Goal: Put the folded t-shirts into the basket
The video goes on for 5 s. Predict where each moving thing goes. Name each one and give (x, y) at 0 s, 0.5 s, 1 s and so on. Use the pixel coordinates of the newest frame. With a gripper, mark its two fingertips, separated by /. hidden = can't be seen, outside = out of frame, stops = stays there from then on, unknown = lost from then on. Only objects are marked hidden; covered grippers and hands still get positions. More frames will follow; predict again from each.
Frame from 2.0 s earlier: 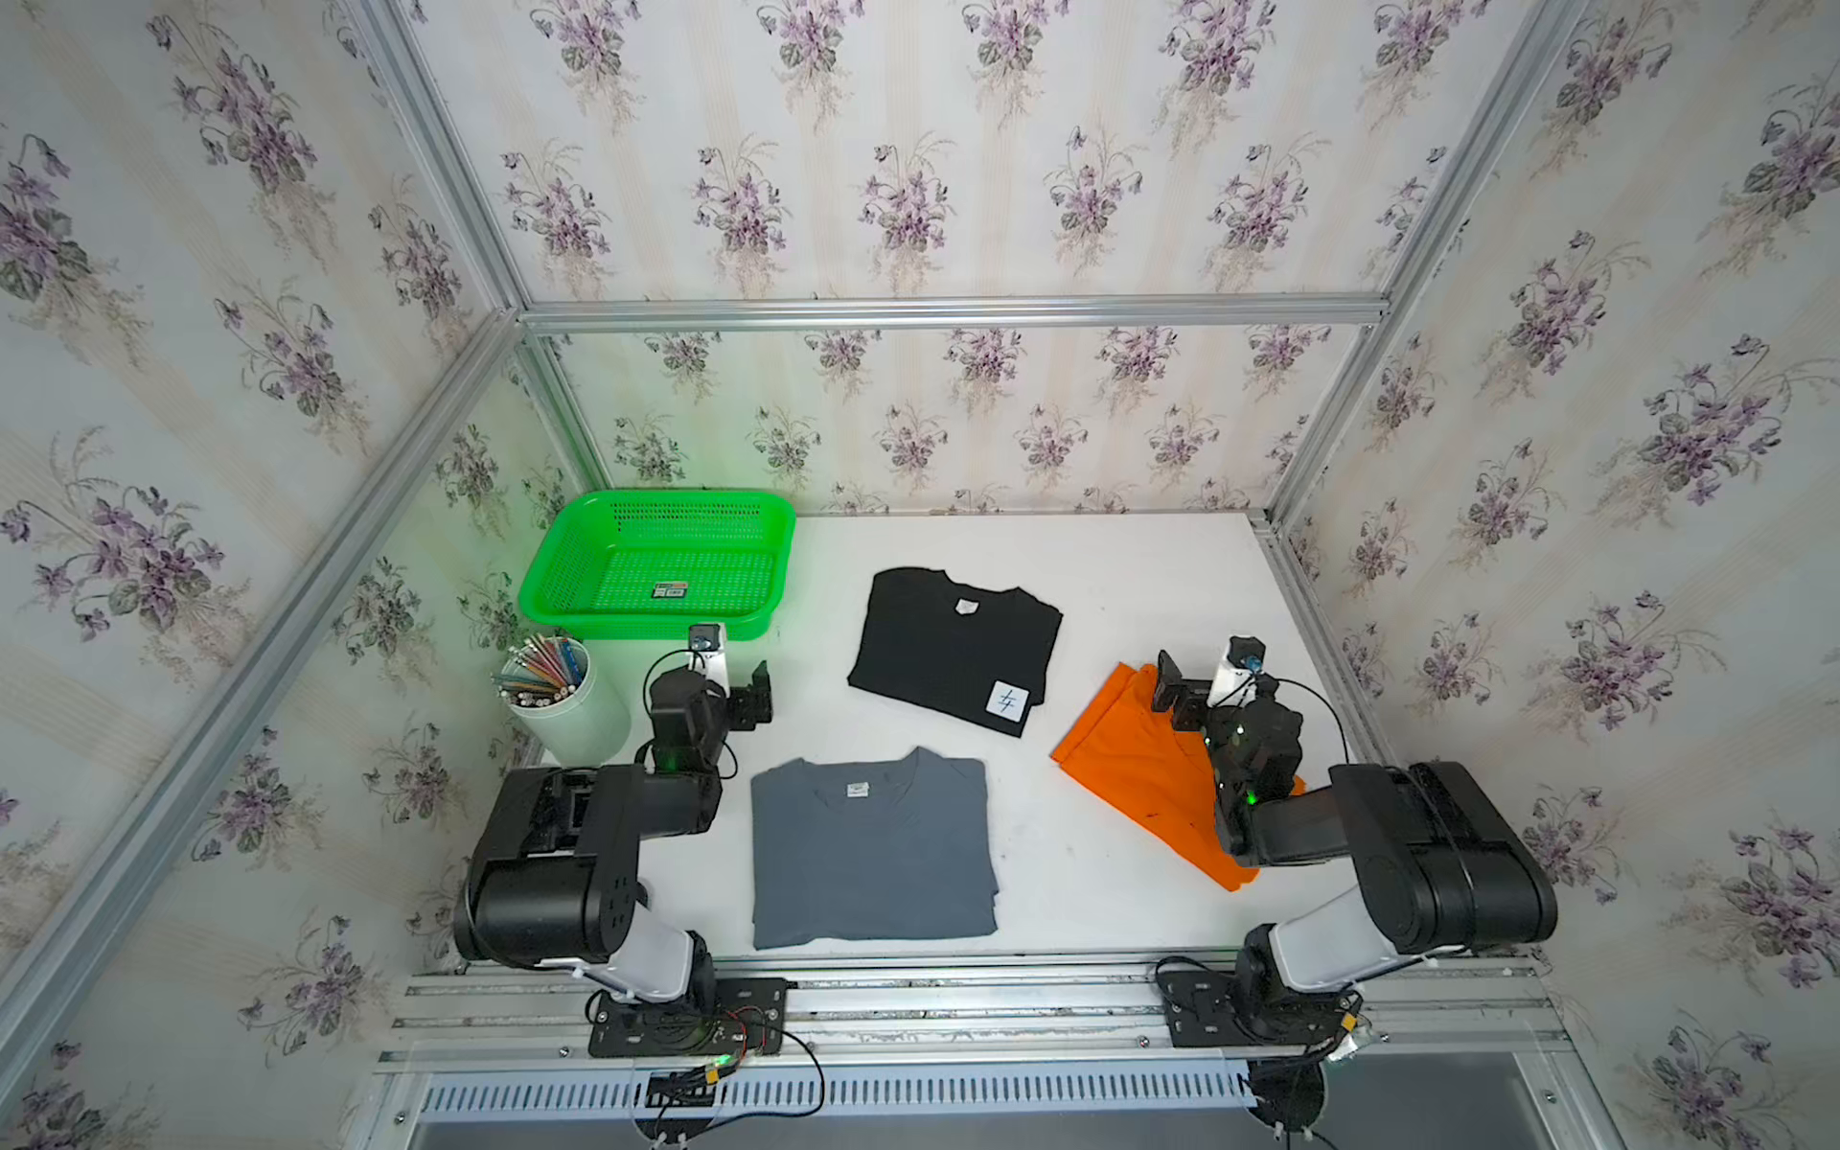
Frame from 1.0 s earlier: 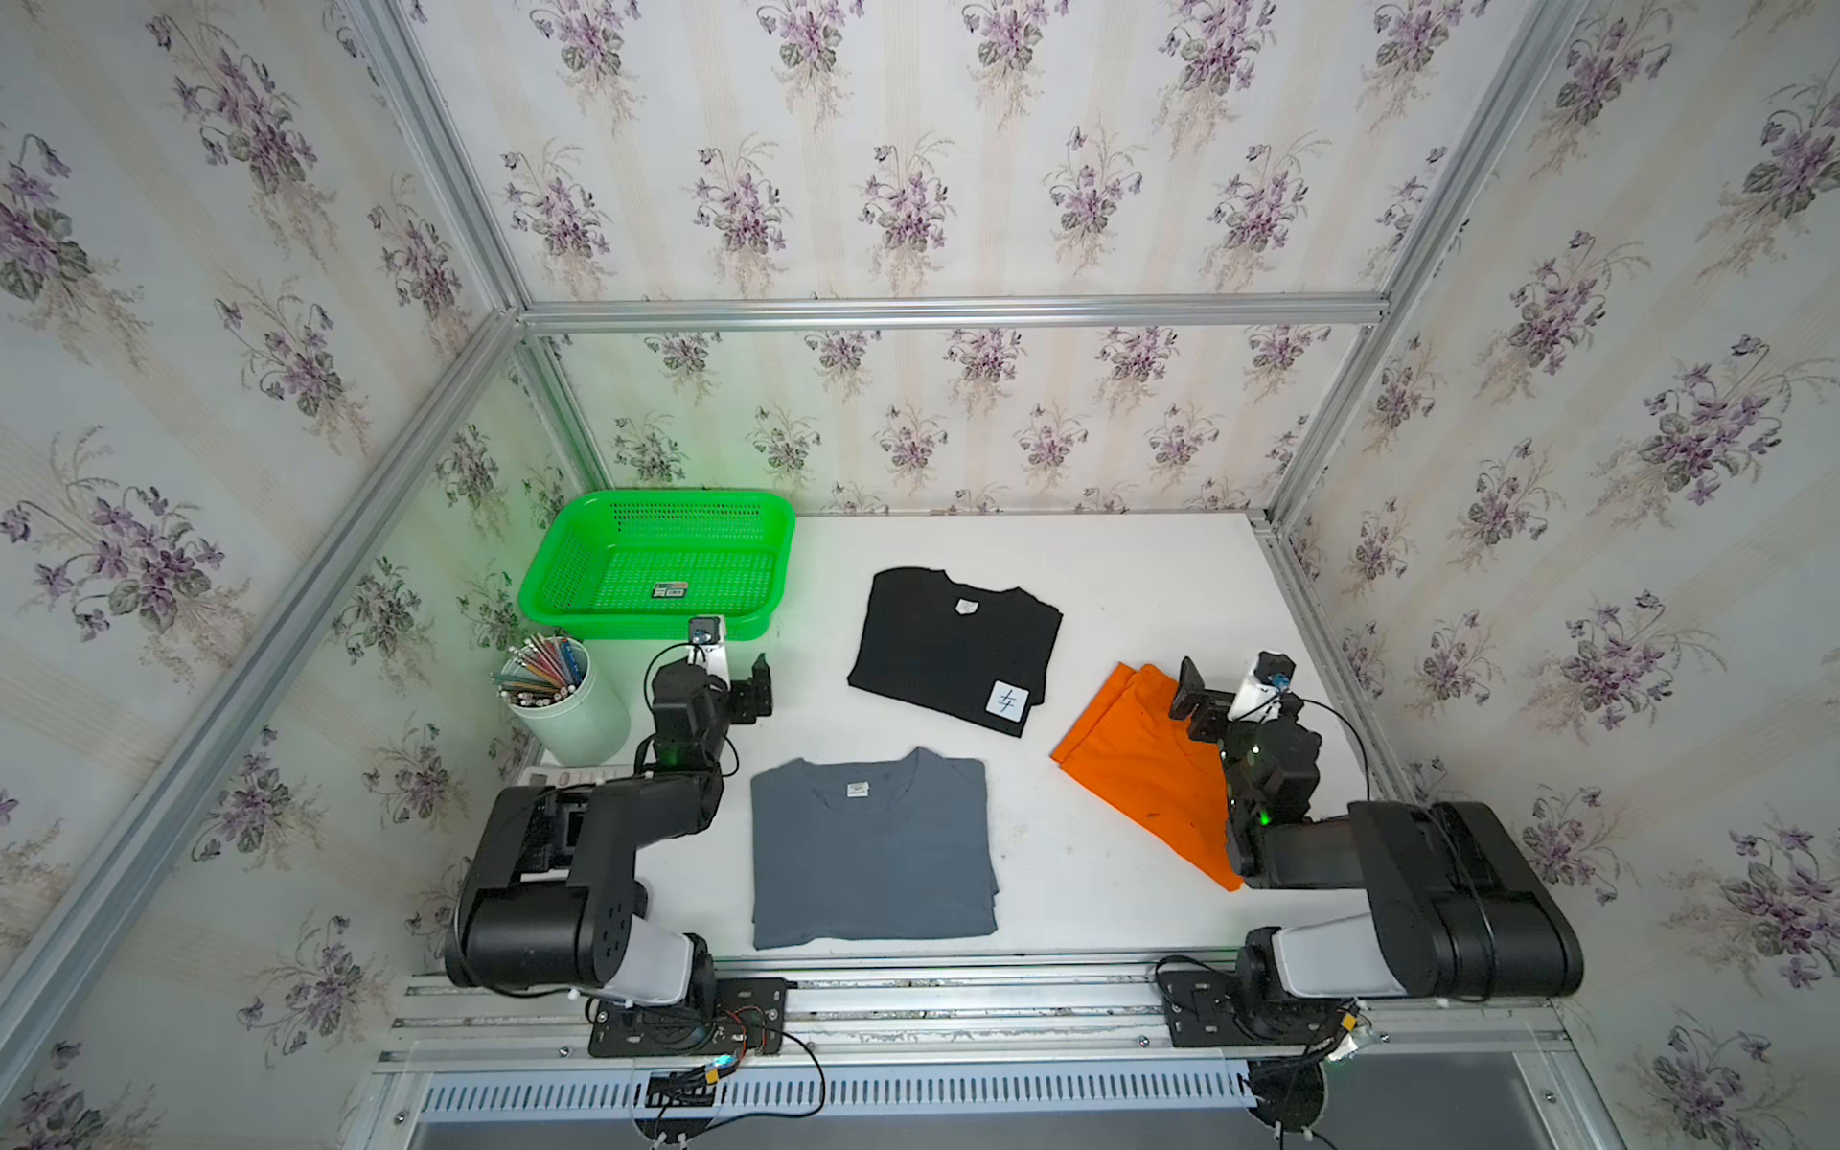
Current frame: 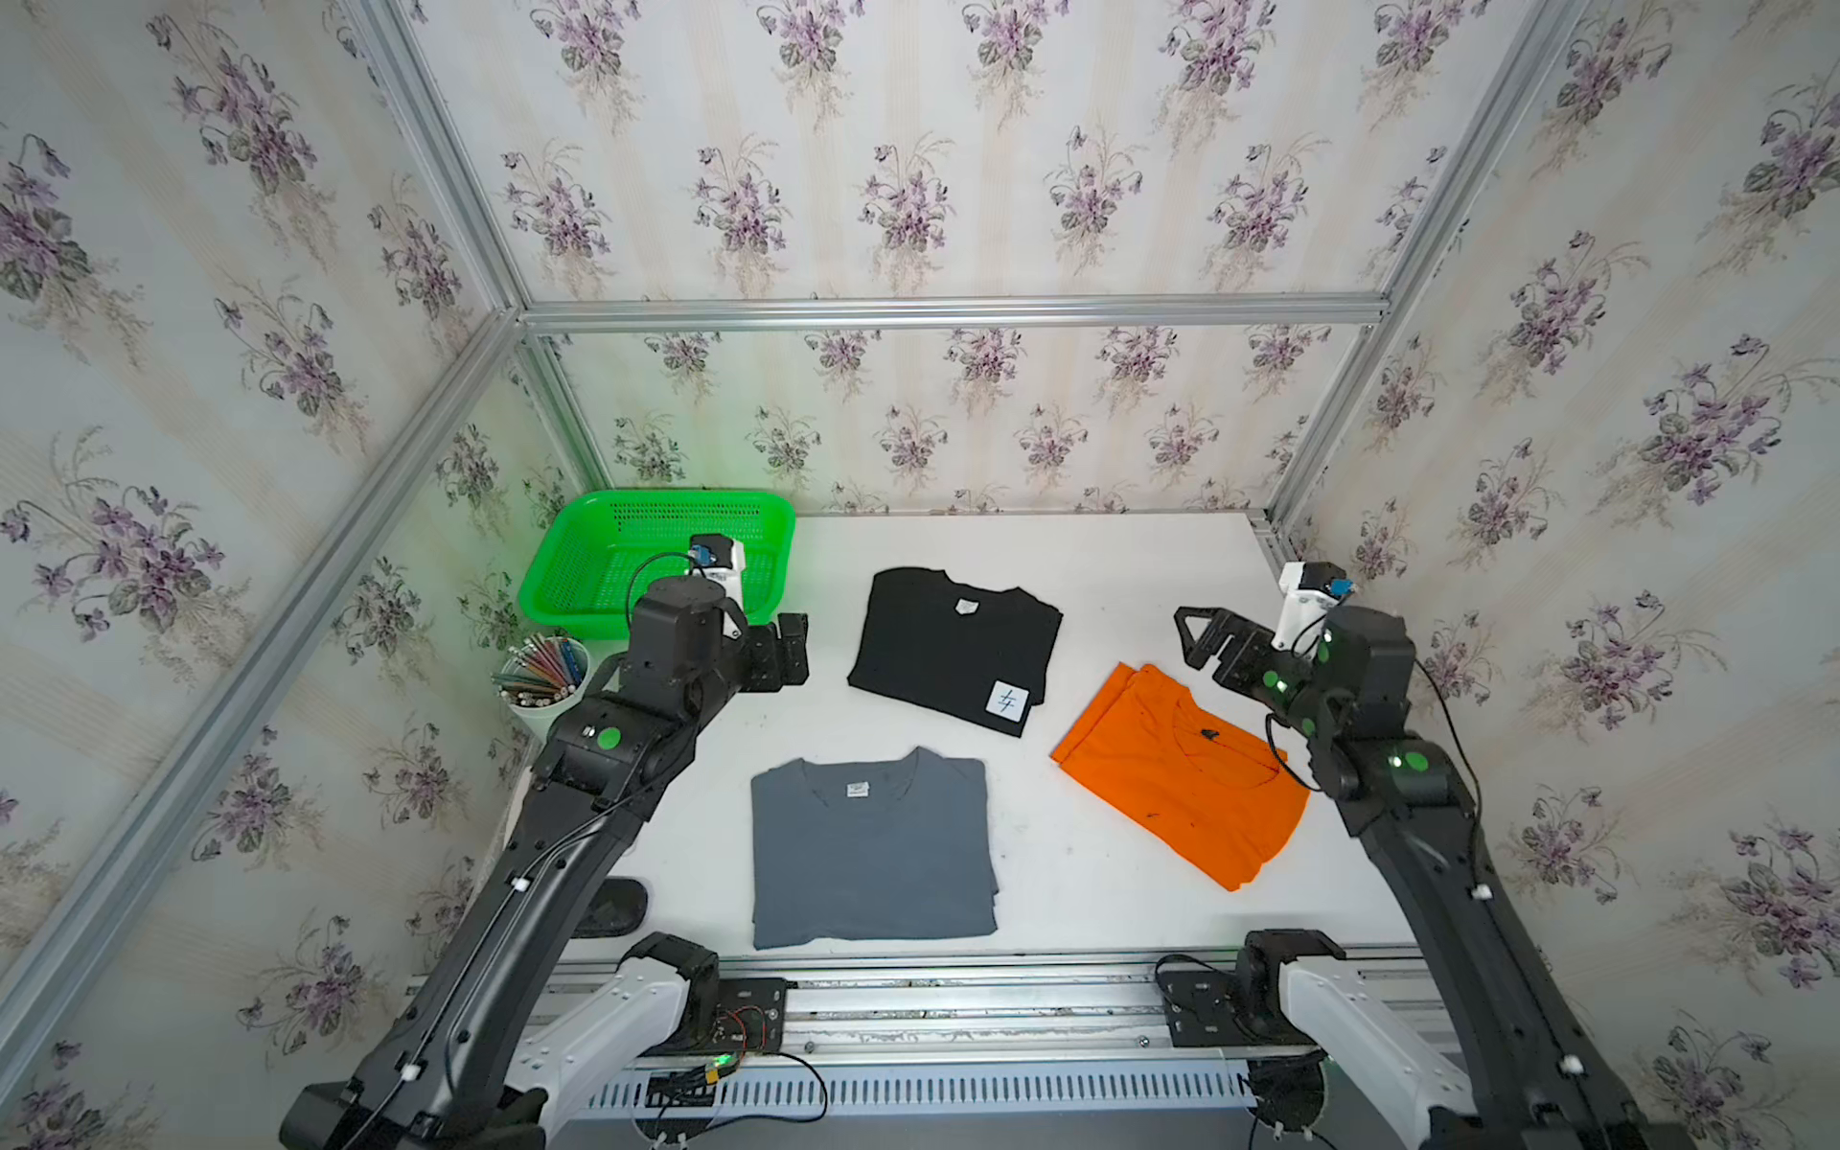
green plastic basket: (661, 563) (661, 563) (661, 563) (661, 563) (666, 563) (688, 563) (734, 561) (776, 558) (808, 572) stops
black folded t-shirt: (955, 647) (955, 647) (955, 647) (990, 633) (1024, 625) (1026, 627) (1026, 627) (1021, 627) (1015, 630) (1052, 604) (1109, 565)
robot's left gripper: (725, 621)/(803, 619) (773, 639)/(841, 634) (738, 628)/(805, 610) (738, 574)/(799, 564) (767, 583)/(819, 576) (815, 574)/(849, 570) (873, 578)/(901, 578) (904, 587)/(926, 590) (928, 581)/(961, 587) (950, 535)/(982, 552) (993, 508)/(1011, 542)
robot's right gripper: (1179, 613)/(1237, 639) (1089, 658)/(1143, 682) (1013, 621)/(1051, 628) (1041, 622)/(1083, 630) (1083, 618)/(1127, 621) (1108, 603)/(1152, 616) (1107, 588)/(1134, 603) (1107, 598)/(1120, 606) (1109, 596)/(1110, 597) (1127, 547)/(1129, 548) (1130, 484)/(1132, 483)

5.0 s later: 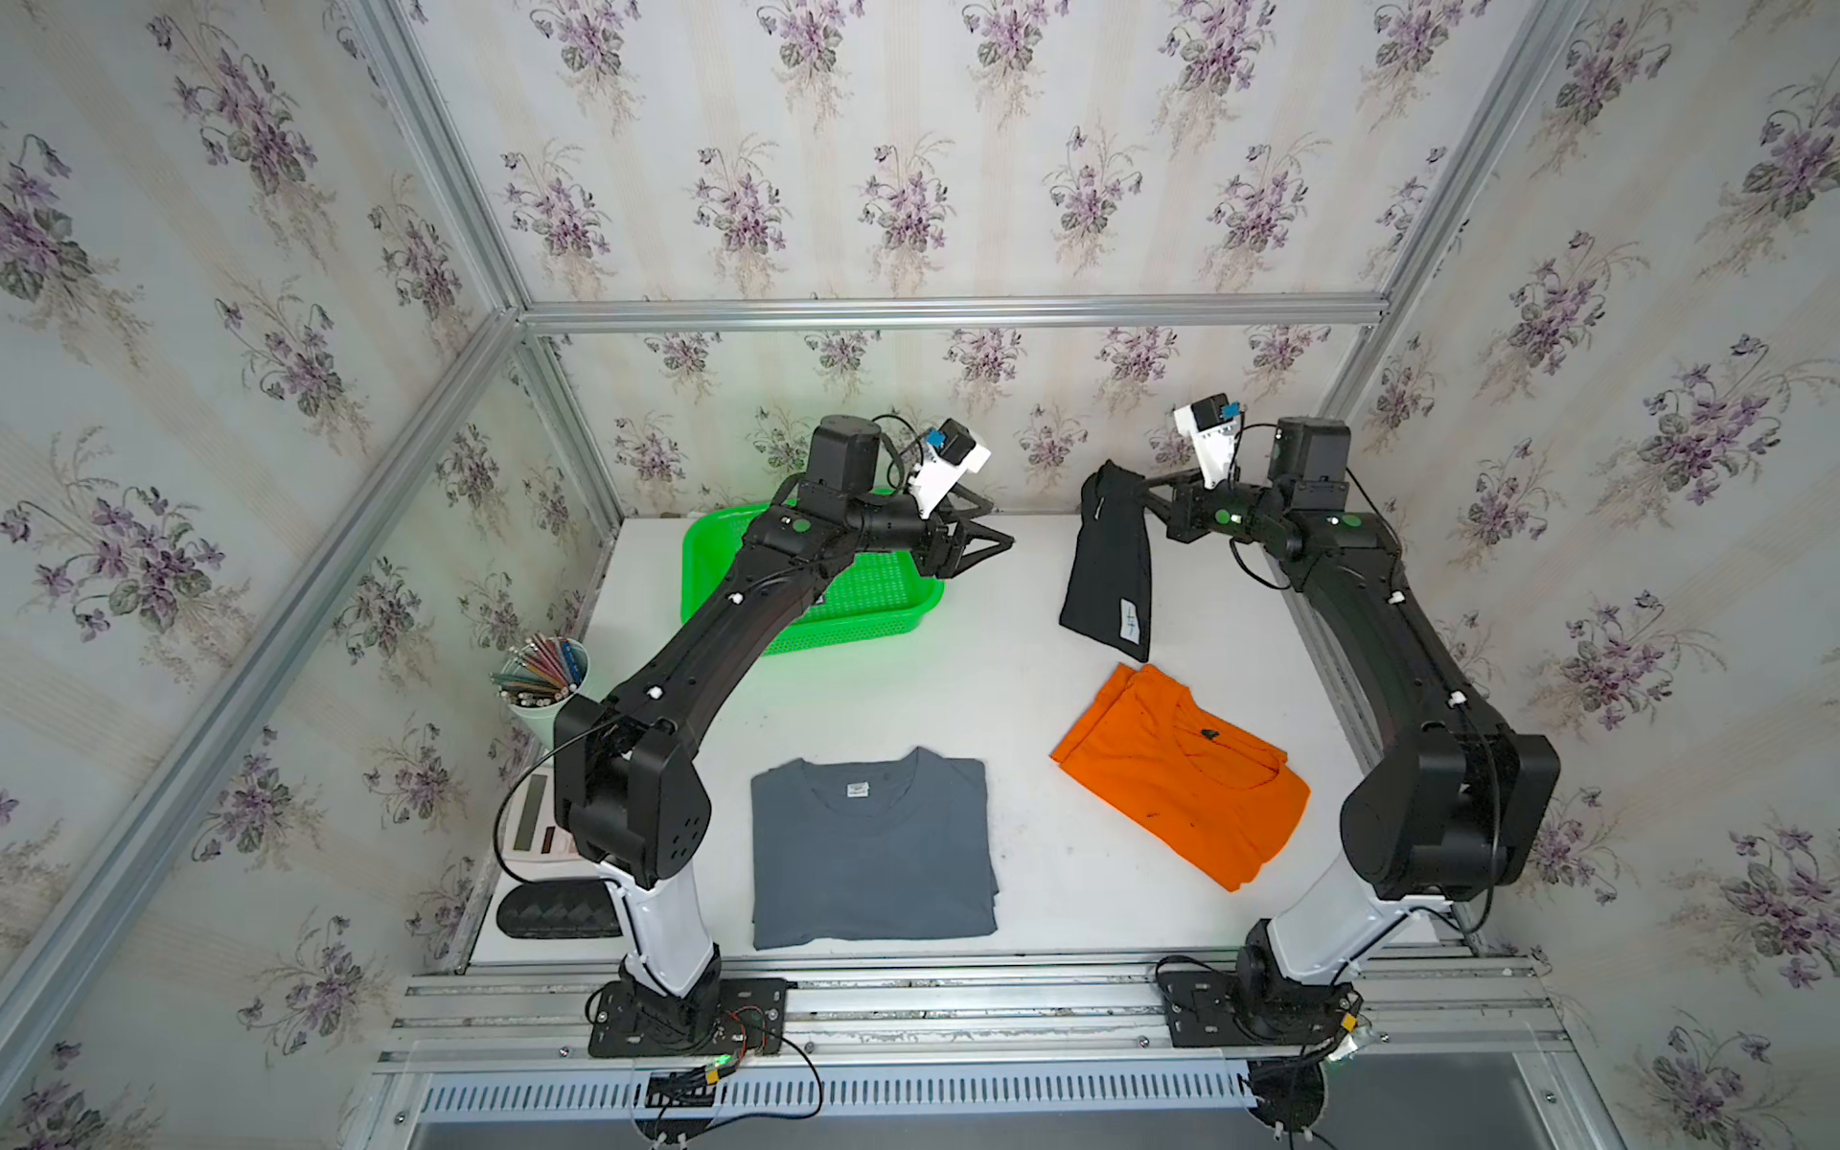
black folded t-shirt: (1110, 563) (1091, 587) (1058, 651) (1028, 722) (1016, 714) (1009, 696) (1001, 688) (947, 665) (881, 631) (861, 621) (887, 635)
robot's left gripper: (992, 508)/(1011, 540) (999, 509)/(1009, 558) (989, 555)/(992, 620) (945, 613)/(947, 692) (932, 684)/(937, 762) (928, 694)/(935, 764) (921, 713)/(925, 742) (889, 692)/(890, 697) (830, 636)/(832, 640) (804, 597)/(806, 600) (829, 609)/(831, 612)
robot's right gripper: (1131, 488)/(1134, 488) (1123, 501)/(1125, 499) (1073, 577)/(1074, 575) (1069, 634)/(1069, 629) (1057, 629)/(1058, 624) (1042, 616)/(1043, 612) (1029, 603)/(1030, 599) (996, 567)/(997, 563) (936, 529)/(937, 526) (902, 531)/(903, 530) (923, 575)/(926, 574)

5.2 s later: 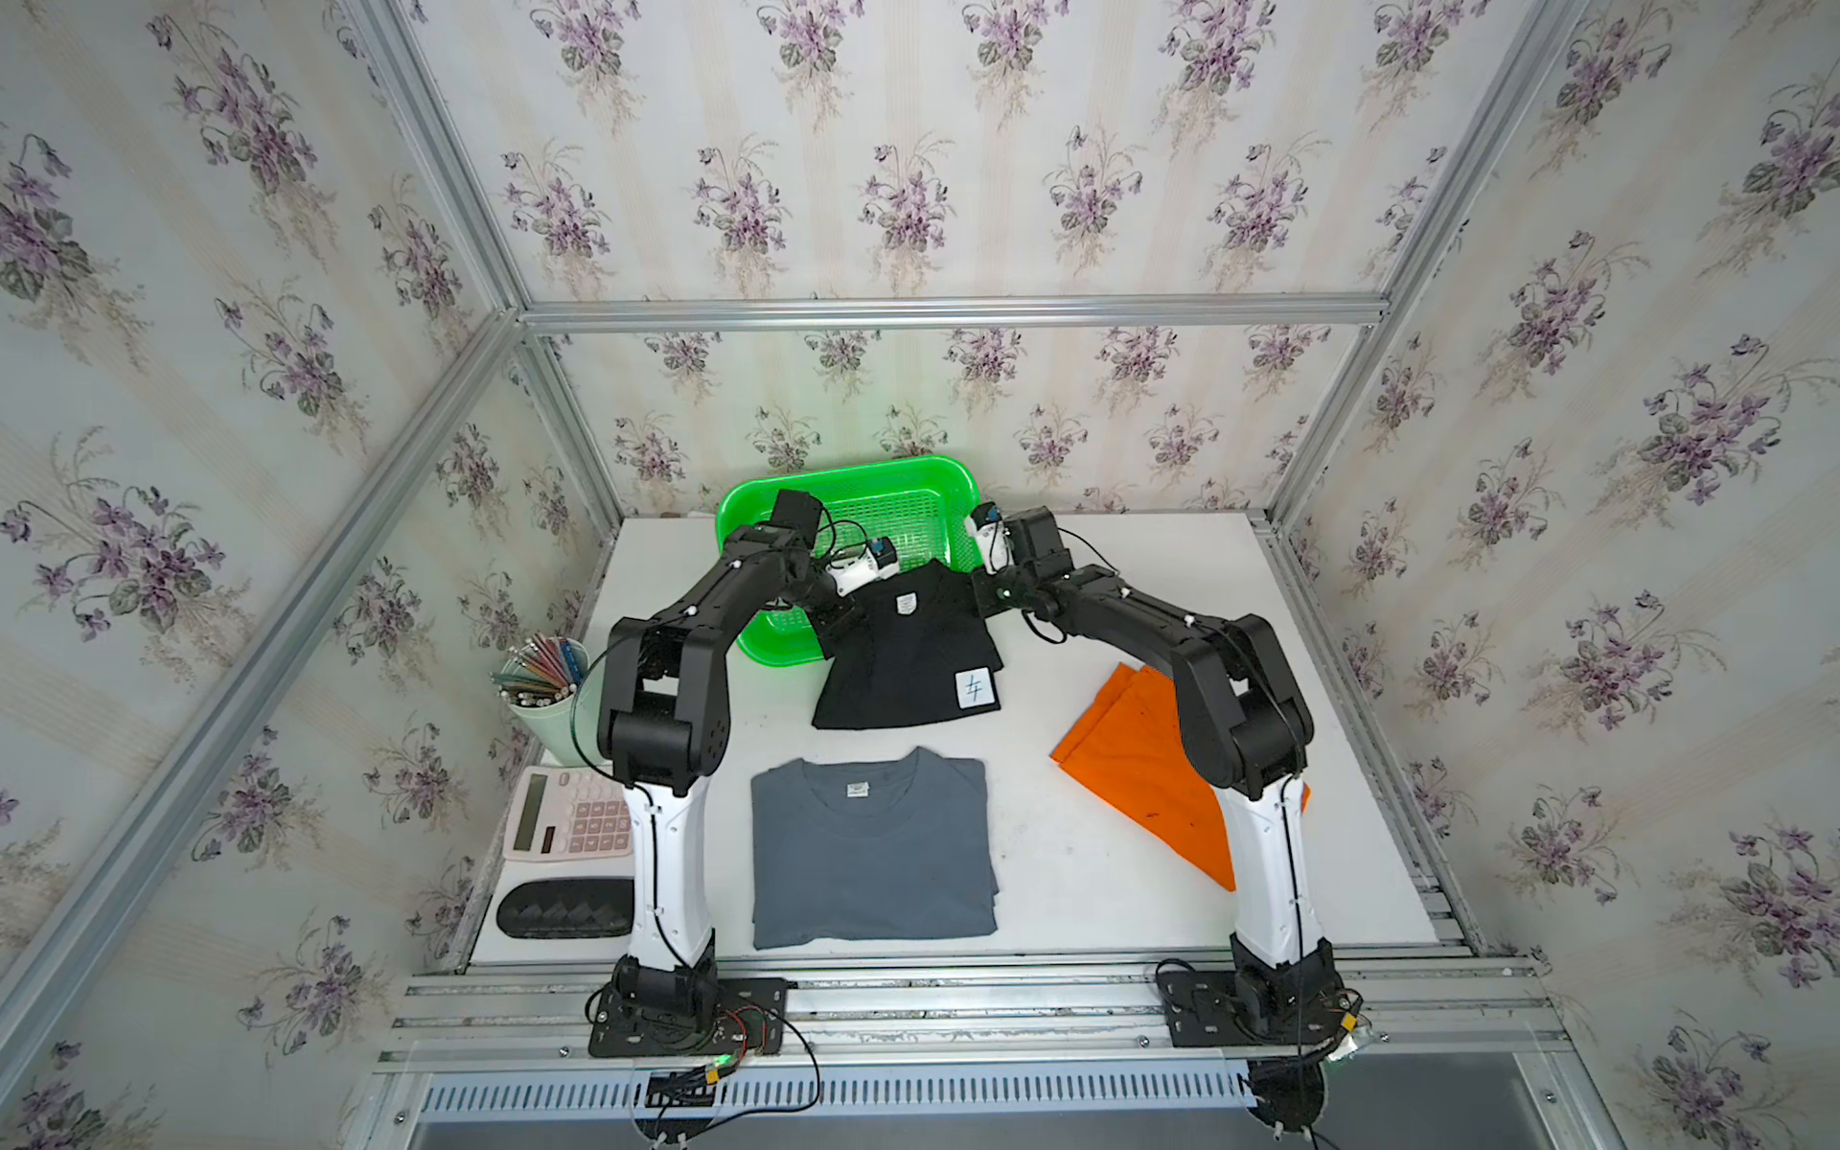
green plastic basket: (854, 558) (944, 578) stops
black folded t-shirt: (909, 647) (996, 663) (995, 644) (965, 622) (944, 602) (947, 604) (951, 609) (952, 606) (952, 596) stops
robot's left gripper: (862, 615)/(863, 618) (950, 633)/(951, 635) (941, 629)/(942, 633) (909, 620)/(910, 625) (889, 586)/(889, 591) (891, 572)/(891, 576) (889, 578)/(888, 582) (900, 588)/(900, 592) (895, 566)/(896, 580) (887, 528)/(895, 565) (873, 519)/(896, 554)
robot's right gripper: (964, 583)/(966, 583) (1065, 589)/(1068, 588) (1083, 572)/(1086, 570) (1070, 529)/(1072, 527) (1044, 526)/(1046, 524) (1036, 523)/(1039, 522) (1030, 538)/(1032, 537) (1036, 556)/(1038, 555) (1032, 563)/(1035, 563) (1025, 547)/(1027, 547) (1029, 516)/(1049, 516)

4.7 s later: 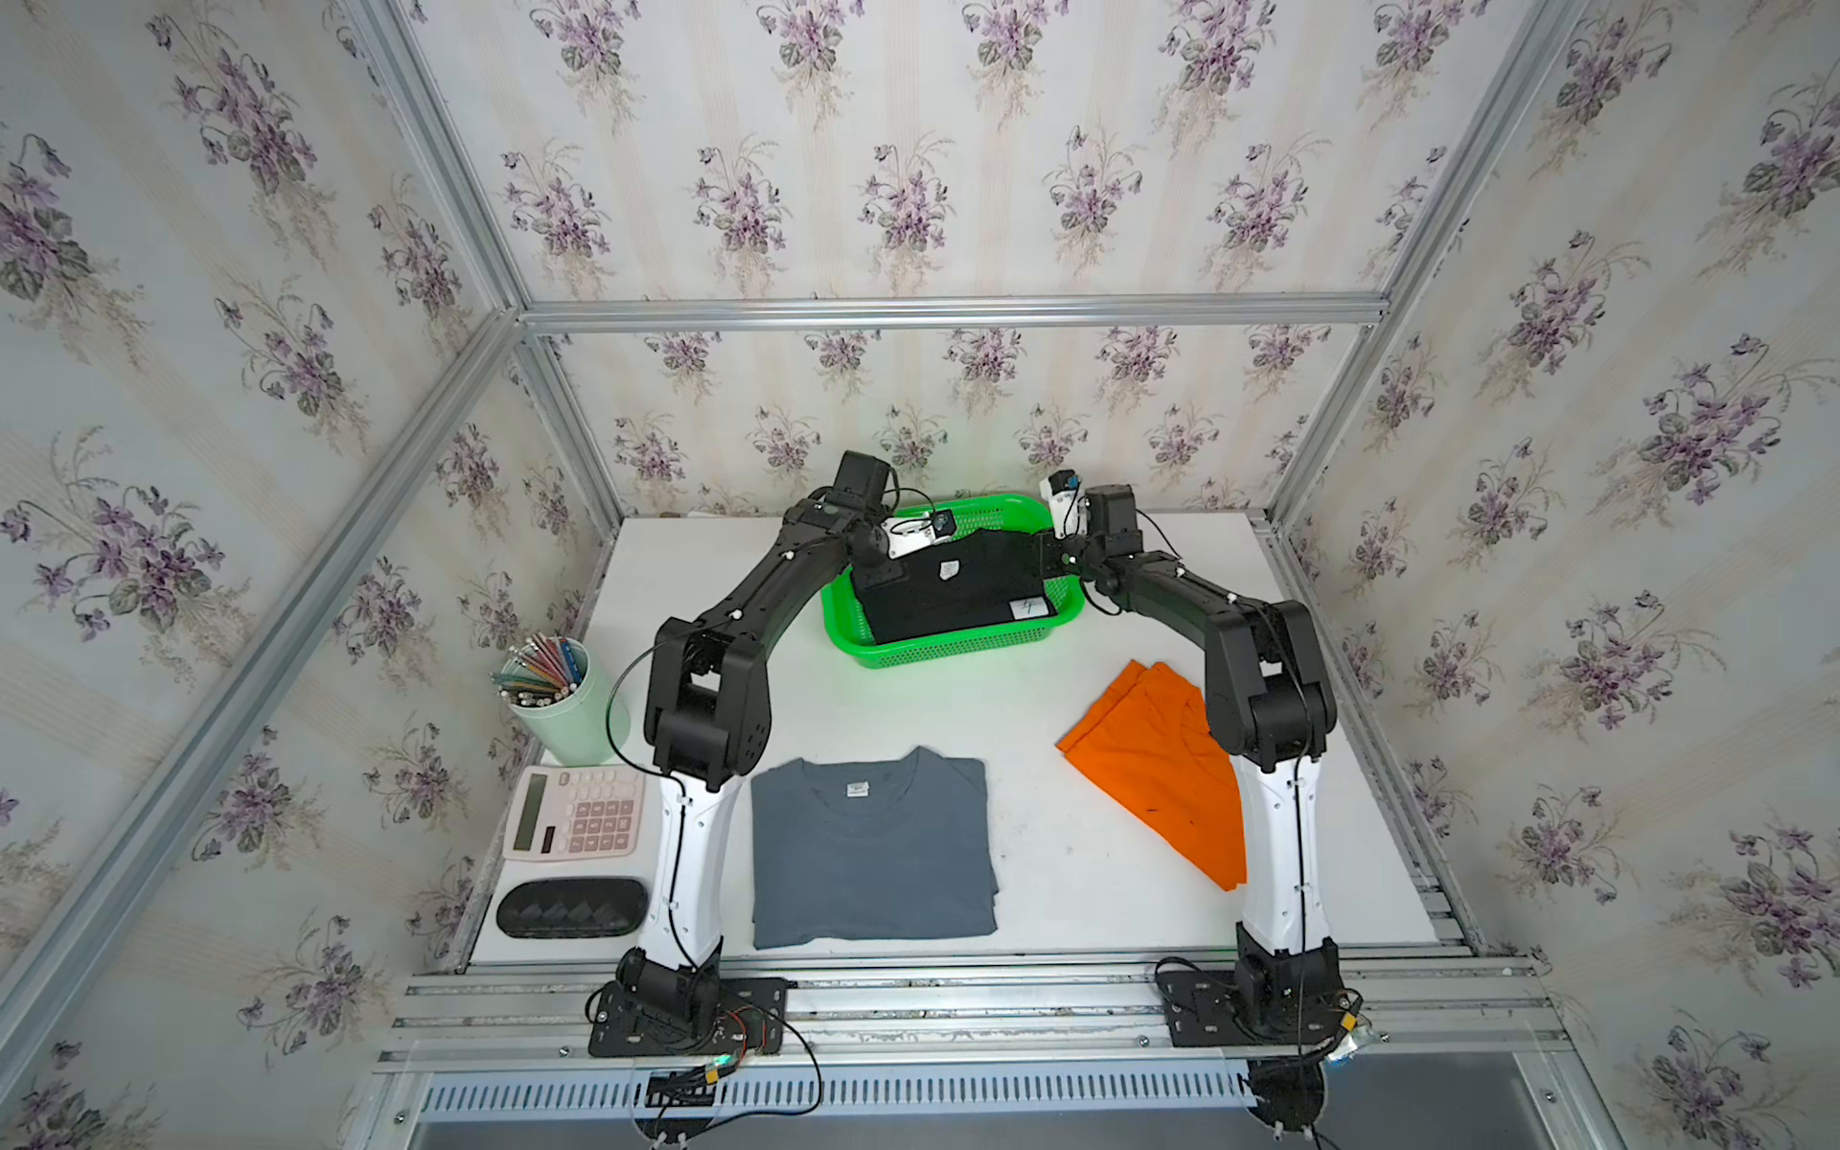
robot's left gripper: (888, 536)/(899, 572) (857, 504)/(896, 531) (780, 599)/(830, 586) (708, 756)/(756, 725) (727, 817)/(771, 780) (734, 814)/(776, 775) (752, 812)/(796, 773) (753, 821)/(795, 780) (758, 818)/(799, 776) (784, 812)/(826, 771) (845, 804)/(880, 759)
robot's right gripper: (1023, 542)/(1026, 542) (1042, 491)/(1067, 492) (1034, 585)/(1064, 582) (972, 751)/(998, 734) (971, 809)/(998, 799) (992, 839)/(993, 839) (985, 795)/(1010, 787) (989, 797)/(1015, 780) (984, 825)/(988, 822) (978, 820)/(980, 819) (974, 803)/(975, 799)

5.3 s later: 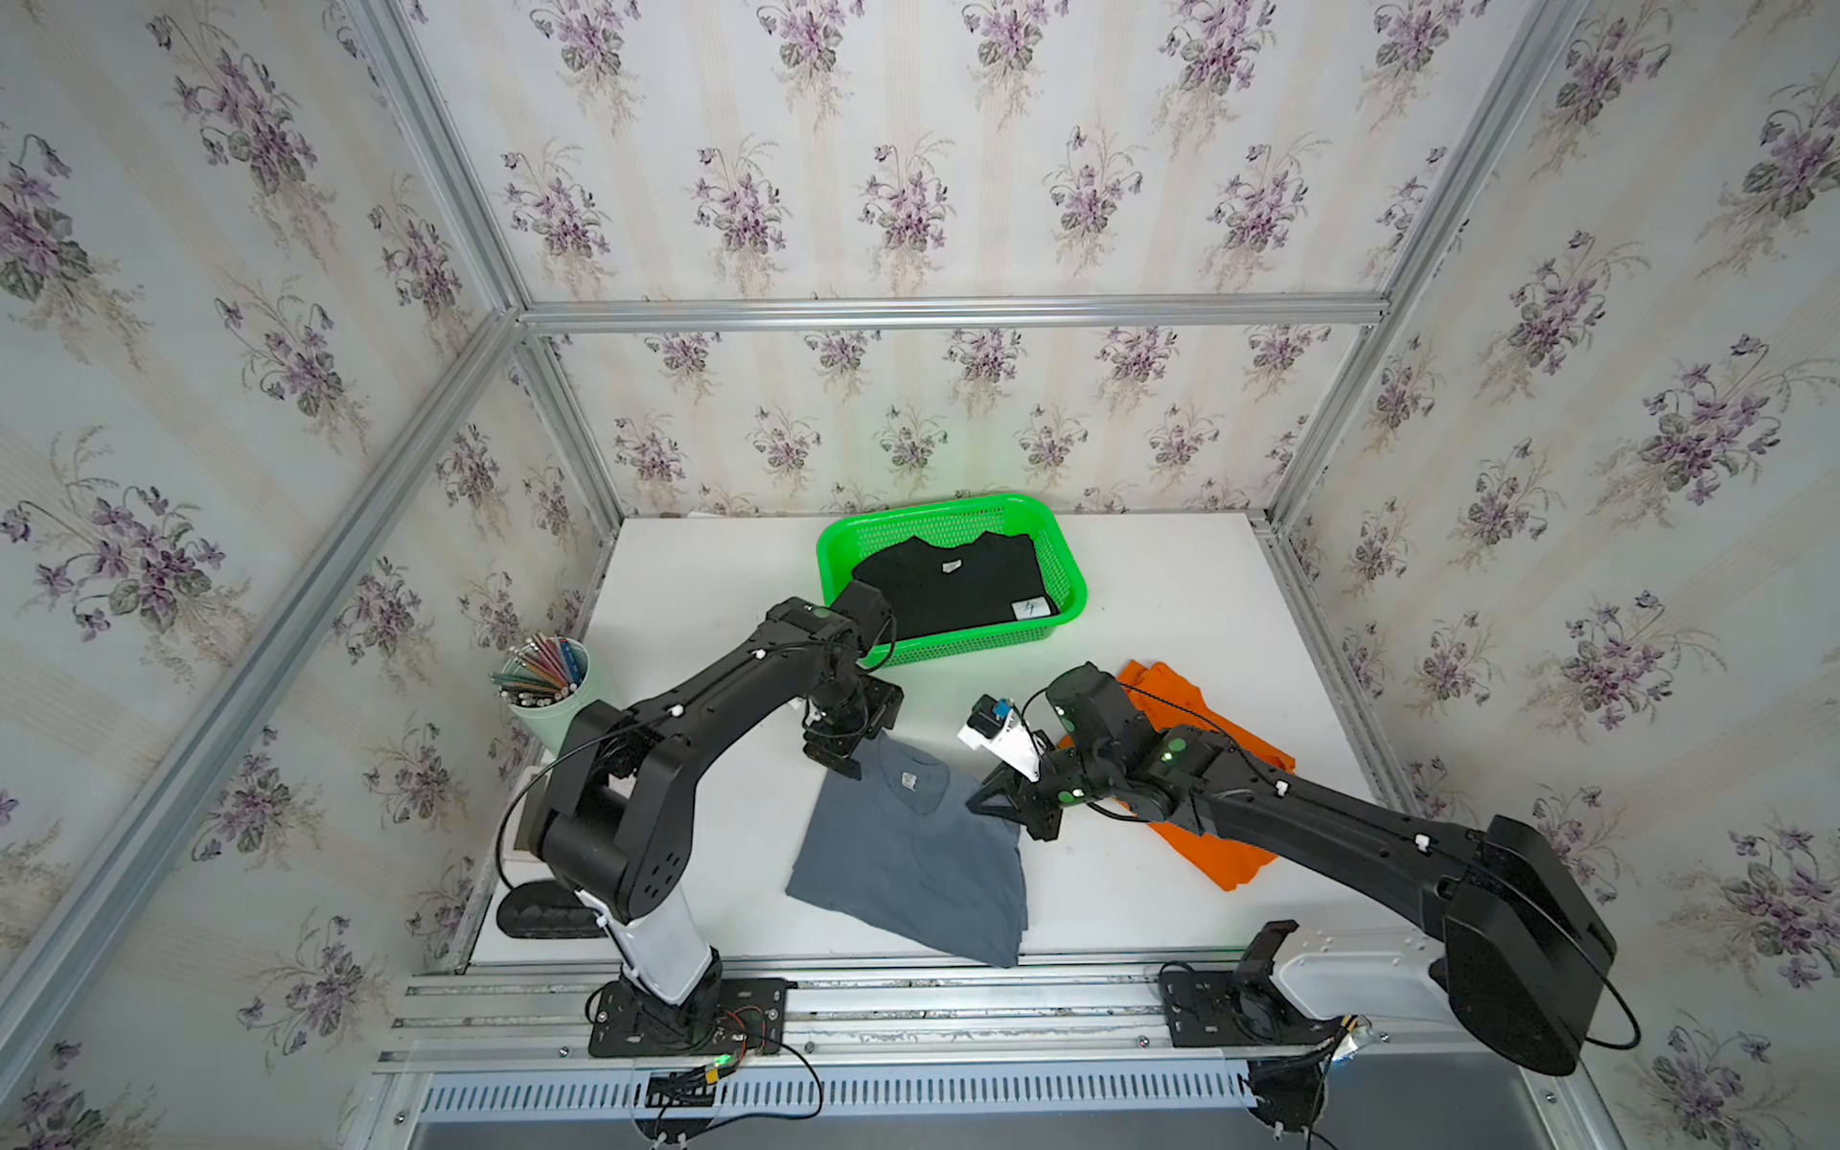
green plastic basket: (952, 578) (952, 578) (952, 578) (952, 578) (952, 578) (952, 578) (952, 578) (944, 621) (933, 666) (924, 684) (927, 683)
black folded t-shirt: (952, 586) (952, 586) (952, 586) (952, 586) (952, 586) (952, 586) (952, 586) (942, 627) (931, 669) stops
gray folded t-shirt: (911, 851) (911, 850) (905, 841) (900, 831) (946, 716) (975, 610) (959, 613) (936, 666) (911, 719) (899, 733) (910, 721)
robot's left gripper: (858, 777)/(889, 730) (869, 767)/(897, 722) (869, 794)/(895, 759) (857, 743)/(859, 738) (873, 662)/(876, 658) (892, 586)/(895, 581) (887, 580)/(889, 576) (867, 644)/(870, 640) (826, 669)/(829, 665) (852, 647)/(856, 643) (879, 647)/(883, 644)
robot's right gripper: (970, 806)/(971, 802) (960, 817)/(961, 812) (960, 823)/(960, 818) (966, 805)/(967, 801) (990, 672)/(993, 668) (1024, 541)/(1028, 538) (1010, 552)/(1013, 550) (1004, 639)/(1007, 637) (964, 714)/(966, 712) (970, 704)/(973, 702) (997, 707)/(999, 706)

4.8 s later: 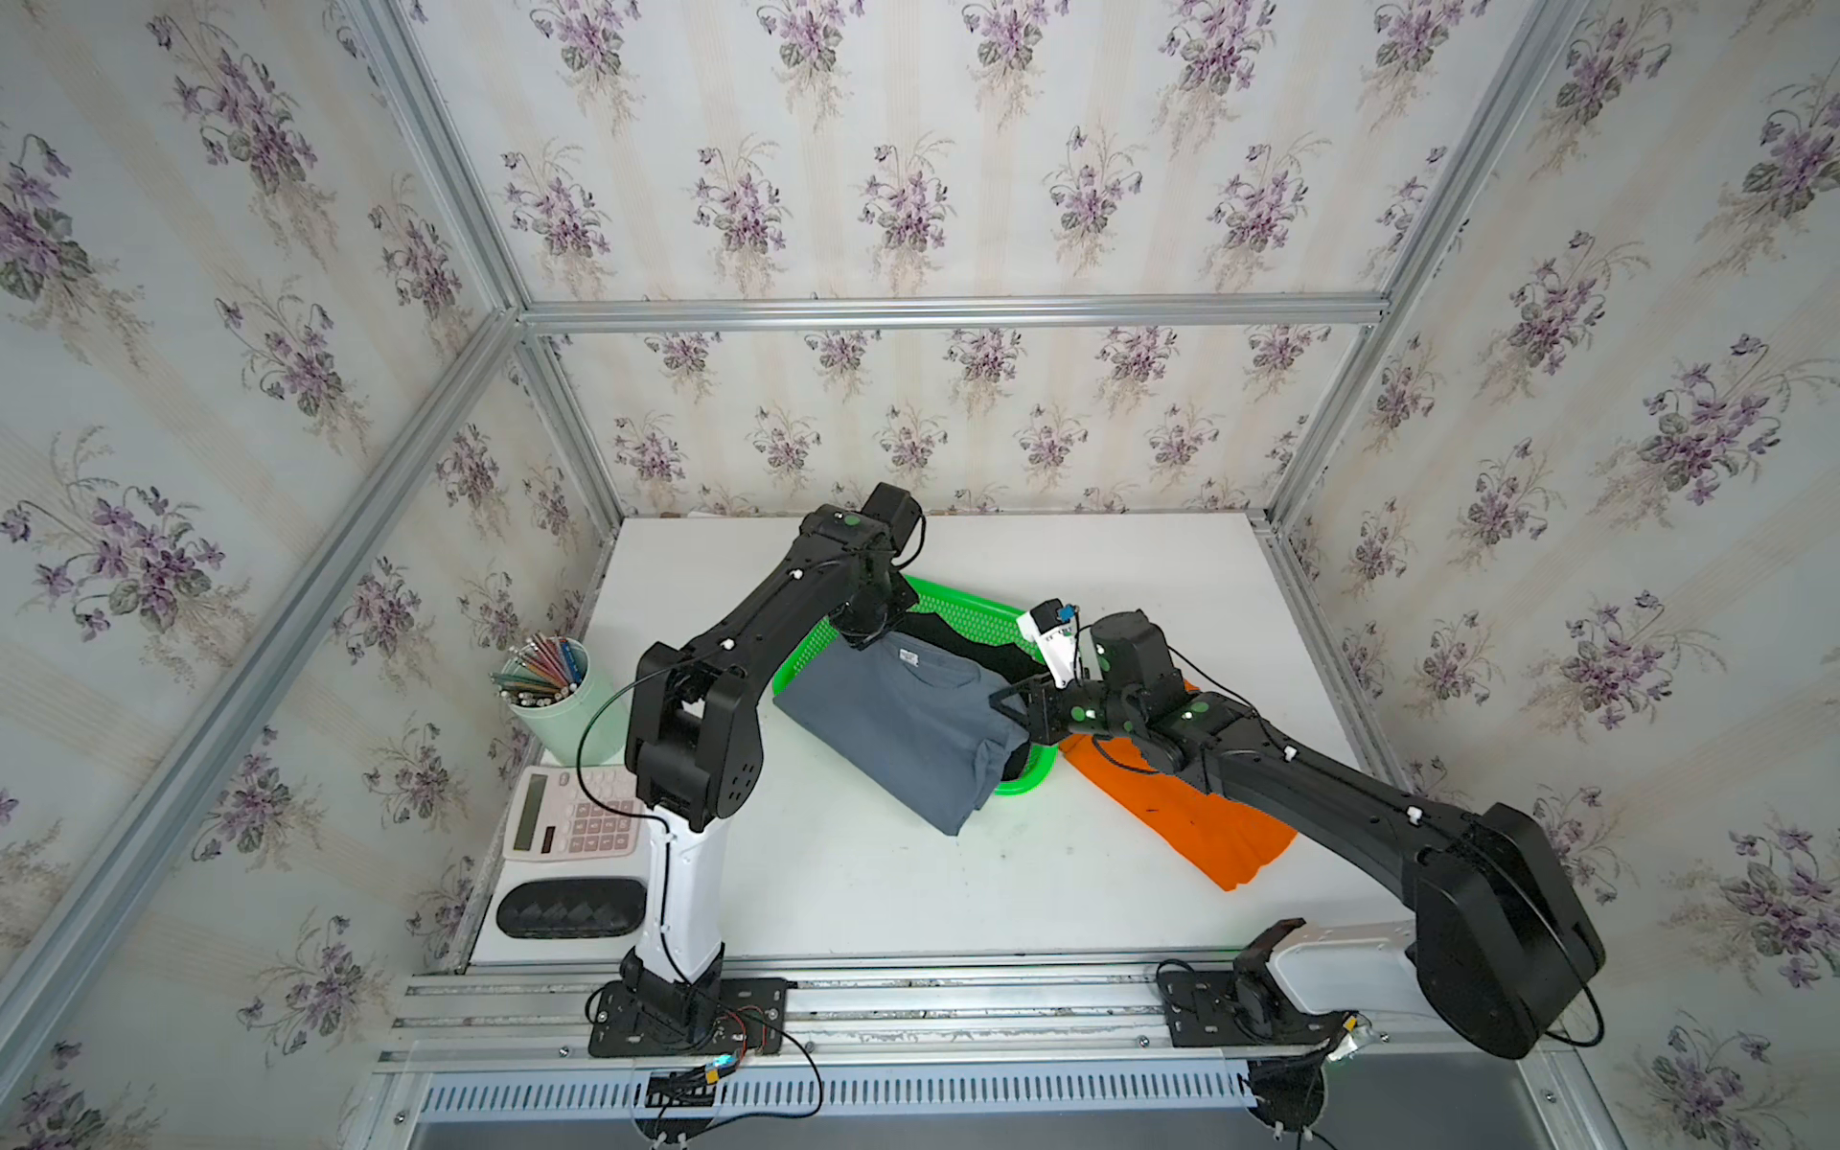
gray folded t-shirt: (903, 724) (920, 716) (928, 709) stops
robot's left gripper: (878, 632)/(882, 629) (887, 641)/(890, 638) (885, 646)/(889, 643) (881, 645)/(885, 642) (873, 648)/(901, 625) (841, 648)/(891, 616) (840, 718)/(886, 698) (850, 706)/(895, 687) (835, 688)/(881, 667) (773, 663)/(822, 640) (792, 653)/(845, 646)
robot's right gripper: (992, 702)/(995, 701) (1007, 691)/(1010, 689) (1012, 680)/(1015, 679) (1011, 665)/(1015, 664) (1018, 670)/(1037, 666) (1015, 659)/(1036, 656) (975, 770)/(975, 770) (962, 744)/(969, 741) (989, 758)/(994, 756) (1005, 669)/(1032, 665) (1024, 702)/(1096, 703)

